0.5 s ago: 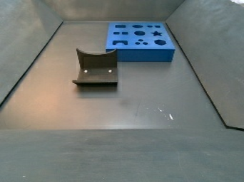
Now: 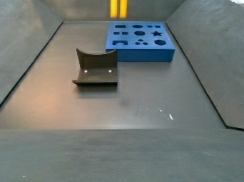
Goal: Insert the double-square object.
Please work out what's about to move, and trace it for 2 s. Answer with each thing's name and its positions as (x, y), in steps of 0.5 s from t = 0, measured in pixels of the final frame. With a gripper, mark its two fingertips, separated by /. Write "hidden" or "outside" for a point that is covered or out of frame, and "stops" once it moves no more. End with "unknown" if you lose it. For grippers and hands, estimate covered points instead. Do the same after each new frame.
yellow double-square peg: (119, 0) (116, 3) (119, 9) (121, 13) (122, 22)
robot gripper: outside outside outside (113, 4)/(132, 5) (113, 11)/(131, 12)

